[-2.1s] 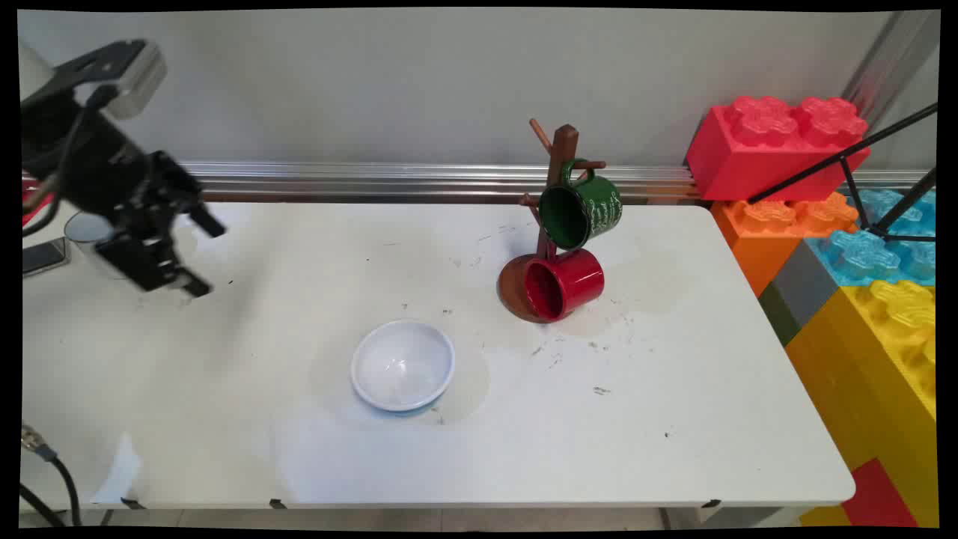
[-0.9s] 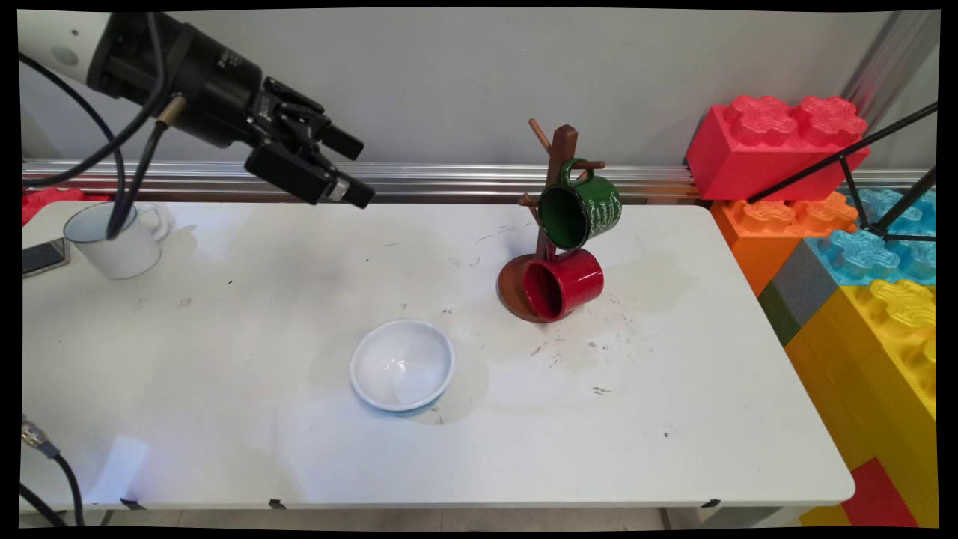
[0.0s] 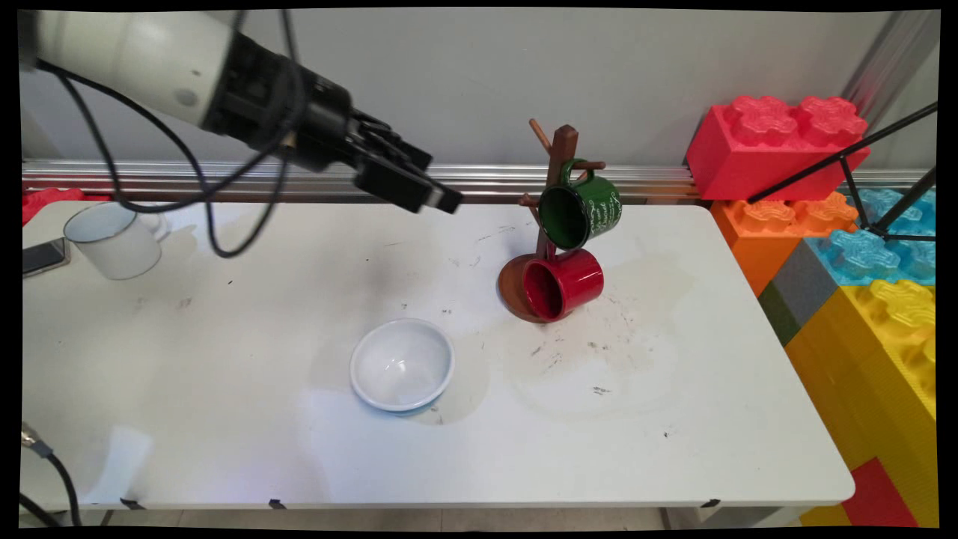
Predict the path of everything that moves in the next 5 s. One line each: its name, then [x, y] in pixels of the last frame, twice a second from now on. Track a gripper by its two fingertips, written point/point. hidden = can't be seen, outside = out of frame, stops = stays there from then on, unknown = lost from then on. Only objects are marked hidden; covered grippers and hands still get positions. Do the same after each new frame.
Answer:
black robot gripper: [458, 204]/[428, 162] [519, 222]/[484, 187] [573, 235]/[540, 204] [597, 242]/[562, 210] [617, 249]/[578, 214] [626, 244]/[587, 212] [632, 239]/[592, 209] [638, 234]/[595, 206] [644, 229]/[599, 204] [625, 218]/[609, 208] [614, 215]/[608, 209]

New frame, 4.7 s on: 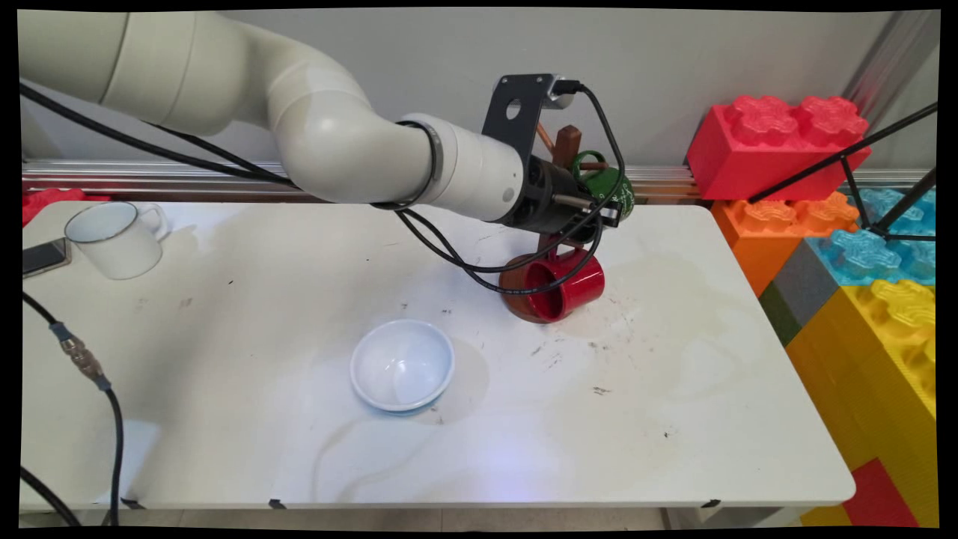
green mug: [593, 198] [587, 199] [587, 203] [603, 210] [627, 217] [652, 226] [658, 249] [616, 262] [556, 255] [490, 240] [440, 218]
black robot gripper: [618, 214]/[612, 208] [612, 215]/[606, 209] [613, 219]/[607, 213] [629, 224]/[623, 218] [653, 228]/[647, 222] [681, 230]/[673, 226] [690, 246]/[681, 243] [639, 261]/[635, 256] [567, 267]/[566, 260] [486, 257]/[489, 250] [430, 235]/[433, 228]

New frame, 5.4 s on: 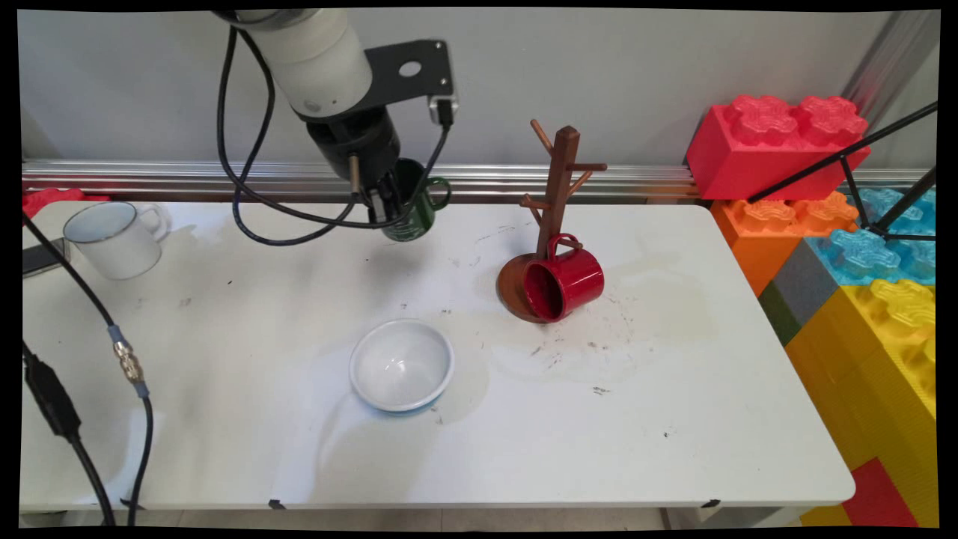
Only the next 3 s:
green mug: [404, 199] [402, 222] [400, 244] [404, 259] [410, 267] [412, 274] [412, 277]
black robot gripper: [389, 216]/[394, 210] [389, 239]/[394, 233] [389, 263]/[394, 256] [394, 278]/[398, 271] [400, 287]/[404, 279] [401, 293]/[406, 286] [401, 297]/[406, 289]

